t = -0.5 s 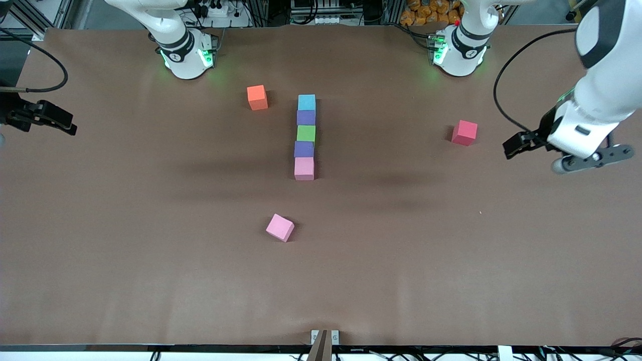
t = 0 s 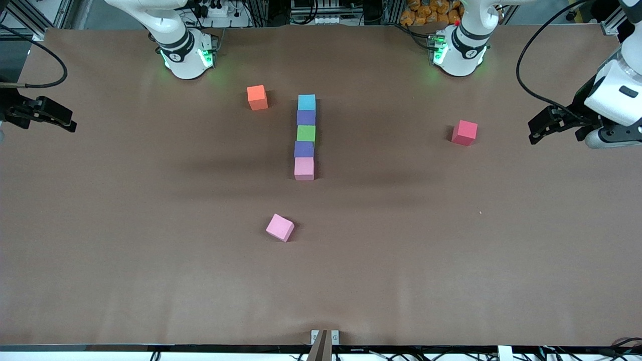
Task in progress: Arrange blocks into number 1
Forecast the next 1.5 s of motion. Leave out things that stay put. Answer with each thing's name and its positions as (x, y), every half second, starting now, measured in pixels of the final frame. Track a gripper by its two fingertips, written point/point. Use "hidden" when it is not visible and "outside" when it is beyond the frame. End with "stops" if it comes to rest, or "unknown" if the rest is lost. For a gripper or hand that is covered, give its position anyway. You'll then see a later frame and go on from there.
robot's left gripper: (532, 142)/(574, 138) (540, 129)/(585, 126) (536, 128)/(580, 126) (535, 126)/(579, 127)
robot's right gripper: (31, 125)/(74, 128) (28, 122)/(72, 125) (26, 116)/(71, 118) (23, 113)/(68, 116)

